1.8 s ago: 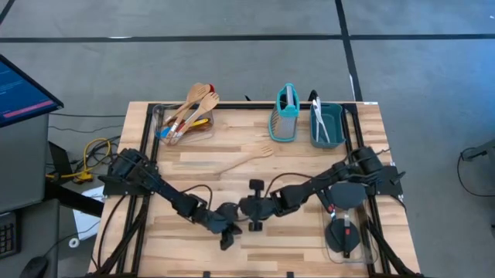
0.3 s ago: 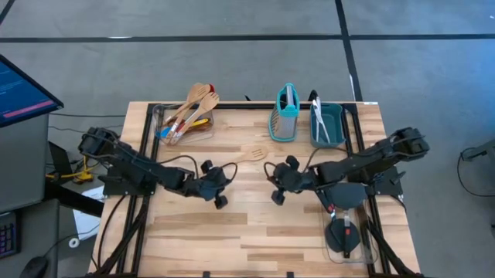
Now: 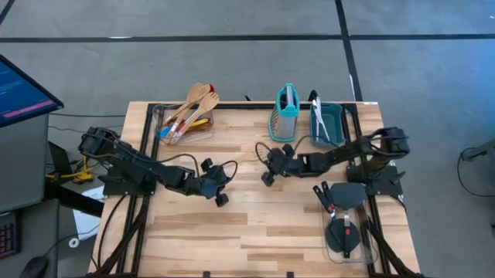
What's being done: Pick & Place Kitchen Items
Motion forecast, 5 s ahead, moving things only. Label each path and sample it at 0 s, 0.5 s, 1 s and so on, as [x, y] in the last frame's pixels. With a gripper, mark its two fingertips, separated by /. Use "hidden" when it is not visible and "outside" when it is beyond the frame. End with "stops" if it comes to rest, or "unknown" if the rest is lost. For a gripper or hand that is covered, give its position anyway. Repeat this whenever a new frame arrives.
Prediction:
robot's left gripper: [232, 179]/[232, 179] [232, 179]/[232, 179] [231, 180]/[231, 180] [217, 182]/[217, 182] [210, 171]/[210, 171] [210, 166]/[211, 167] [208, 164]/[212, 171] [210, 169]/[214, 177] [213, 169]/[216, 175] [217, 173]/[218, 176] [217, 173]/[218, 175]
robot's right gripper: [264, 163]/[264, 163] [262, 153]/[262, 153] [259, 153]/[259, 153] stops

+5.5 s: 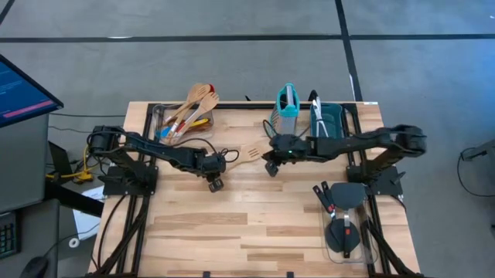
wooden slotted spoon: [239, 161] [217, 133] [194, 104] [184, 95] [184, 96] [178, 102] [170, 105] [177, 106] [185, 107] stops
robot's left gripper: [217, 171]/[218, 173] [216, 147]/[217, 149] [183, 120]/[185, 121] [176, 115]/[178, 116] [175, 116]/[177, 117] [175, 116]/[180, 118] [176, 118]/[178, 119] [176, 124]/[176, 124] [176, 121]/[176, 121] [179, 116]/[179, 116] [193, 118]/[193, 118]
robot's right gripper: [261, 156]/[262, 155] [271, 173]/[271, 171] [263, 179]/[263, 178] [260, 179]/[260, 179] [259, 179]/[259, 179] [259, 180]/[259, 179] [259, 180]/[259, 179] [259, 184]/[259, 183] [259, 180]/[259, 180] stops

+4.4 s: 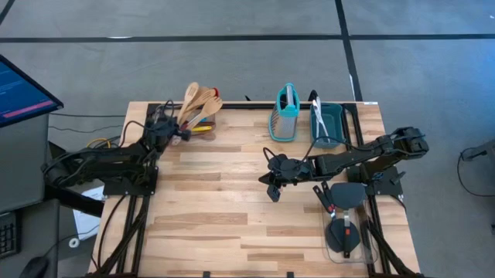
robot's left gripper: [178, 118]/[178, 118] [189, 116]/[189, 116] [208, 137]/[208, 137] [211, 145]/[211, 145] [196, 143]/[196, 143] [178, 141]/[178, 141] [180, 144]/[180, 144] [181, 144]/[181, 144] [194, 155]/[194, 155] [197, 158]/[197, 158] [199, 161]/[199, 161]
robot's right gripper: [259, 180]/[259, 179] [259, 179]/[259, 179] [254, 176]/[254, 176] [273, 165]/[273, 165] [296, 157]/[296, 157] [313, 157]/[313, 156] [331, 152]/[331, 152] [333, 153]/[333, 152] [313, 165]/[313, 165] stops

